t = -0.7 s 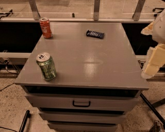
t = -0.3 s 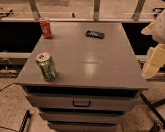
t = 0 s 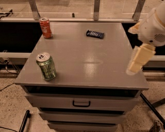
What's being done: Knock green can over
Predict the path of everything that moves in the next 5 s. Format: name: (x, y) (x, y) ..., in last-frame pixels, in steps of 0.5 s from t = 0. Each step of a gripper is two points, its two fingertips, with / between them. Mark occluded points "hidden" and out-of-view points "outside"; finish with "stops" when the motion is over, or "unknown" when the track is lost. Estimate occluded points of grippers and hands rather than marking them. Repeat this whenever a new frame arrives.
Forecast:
green can: (46, 67) (46, 67) (46, 67) (46, 67) (46, 67) (46, 67) (46, 67) (46, 67) (46, 67) (44, 65) (51, 61)
robot gripper: (129, 73)/(129, 30) (102, 64)/(102, 26) (82, 60)/(84, 26) (66, 62)/(69, 29) (56, 72)/(57, 37) (47, 79)/(51, 42) (43, 80)/(50, 43) (42, 78)/(50, 46) (42, 78)/(48, 53) (39, 70)/(44, 54) (44, 66)/(50, 51)

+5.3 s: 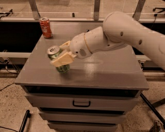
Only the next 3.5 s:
green can: (59, 59) (74, 60) (90, 61) (94, 61) (98, 61) (97, 62) (97, 63) (96, 64)
robot gripper: (52, 63)/(57, 49) (67, 64)/(71, 50) (84, 67)/(86, 52) (87, 67)/(90, 53) (91, 68)/(94, 53) (98, 70)/(100, 48) (104, 73)/(106, 44) (109, 75)/(110, 40)

